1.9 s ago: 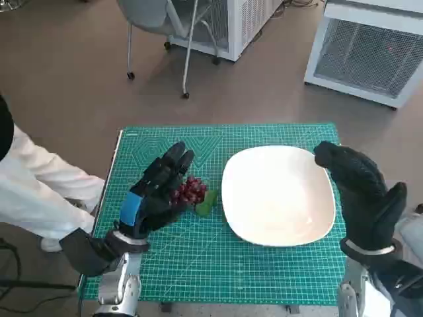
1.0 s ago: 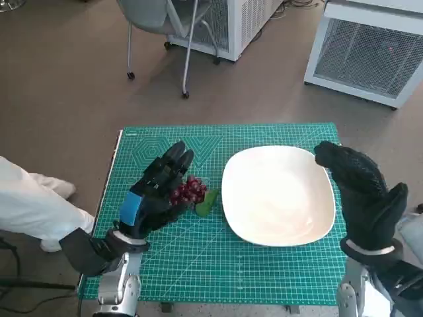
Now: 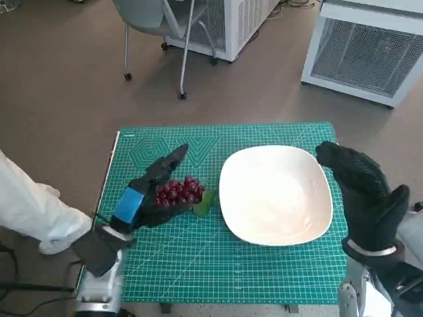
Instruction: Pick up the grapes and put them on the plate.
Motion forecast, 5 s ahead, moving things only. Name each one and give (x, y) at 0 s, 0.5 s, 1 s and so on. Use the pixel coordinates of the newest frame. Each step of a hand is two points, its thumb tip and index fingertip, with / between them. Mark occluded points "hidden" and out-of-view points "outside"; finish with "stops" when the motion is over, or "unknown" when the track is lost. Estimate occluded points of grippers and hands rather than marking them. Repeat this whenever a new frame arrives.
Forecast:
left robot hand: (193, 206)/(187, 145) (175, 209)/(184, 152) (176, 209)/(189, 159) (180, 208)/(193, 162) (181, 207)/(193, 167) (180, 207)/(190, 174) (181, 206)/(191, 174) (183, 201)/(192, 171) (184, 200)/(193, 169) stops

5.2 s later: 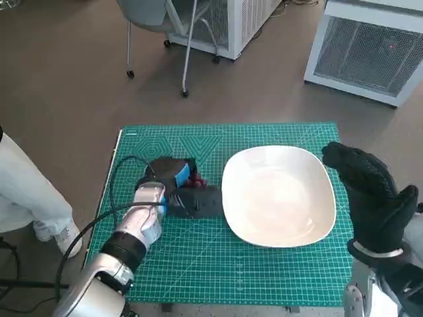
red grape bunch with green leaf: (187, 189) (189, 182) (192, 176) (194, 170) (198, 165) (201, 161) (252, 147) (281, 155) (278, 163) (270, 175) (263, 185)
left robot hand: (185, 197)/(195, 168) (186, 189)/(197, 162) (187, 181)/(198, 155) (188, 173)/(200, 149) (192, 167)/(208, 145) (197, 162)/(217, 141) (249, 146)/(274, 125) (280, 150)/(315, 126) (281, 154)/(322, 120) (284, 156)/(323, 113) (280, 158)/(312, 103)
right robot hand: (413, 187)/(325, 150) (413, 186)/(325, 149) (412, 185)/(325, 149) (412, 184)/(325, 148) (414, 183)/(327, 147) (417, 182)/(329, 146) (422, 185)/(334, 147) (422, 193)/(339, 150) stops

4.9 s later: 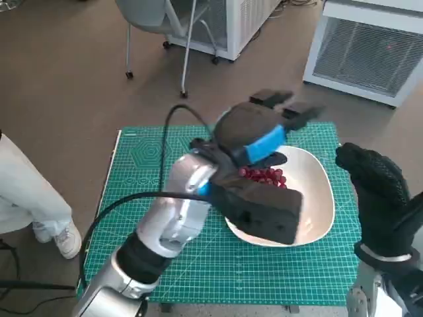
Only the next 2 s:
left robot hand: (286, 158)/(324, 108) (253, 157)/(266, 85) (203, 166)/(204, 99) (174, 182)/(167, 122) (175, 189)/(170, 127)
right robot hand: (422, 194)/(338, 151) (422, 193)/(338, 151) (422, 188)/(334, 148) stops

